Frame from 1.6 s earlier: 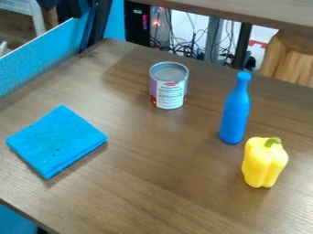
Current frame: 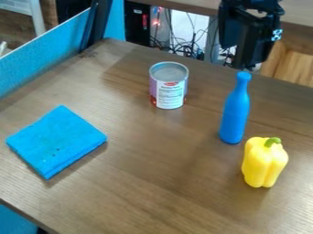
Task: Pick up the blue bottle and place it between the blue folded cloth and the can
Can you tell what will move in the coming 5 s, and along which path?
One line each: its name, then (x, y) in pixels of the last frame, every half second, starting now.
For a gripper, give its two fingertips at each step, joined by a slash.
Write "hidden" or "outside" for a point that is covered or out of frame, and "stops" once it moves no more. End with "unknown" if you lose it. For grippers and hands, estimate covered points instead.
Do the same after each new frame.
blue bottle: (236, 110) (236, 110) (236, 110) (235, 110) (233, 109) (237, 79) (180, 59) (130, 56) (109, 71) (111, 94) (116, 100)
black robot gripper: (226, 47)/(243, 68) (232, 58)/(252, 79) (238, 68)/(261, 89) (237, 80)/(255, 97) (234, 89)/(247, 102) (235, 55)/(251, 67) (175, 33)/(192, 45) (123, 32)/(140, 43) (102, 50)/(117, 60) (104, 75)/(118, 85) (108, 81)/(123, 91)

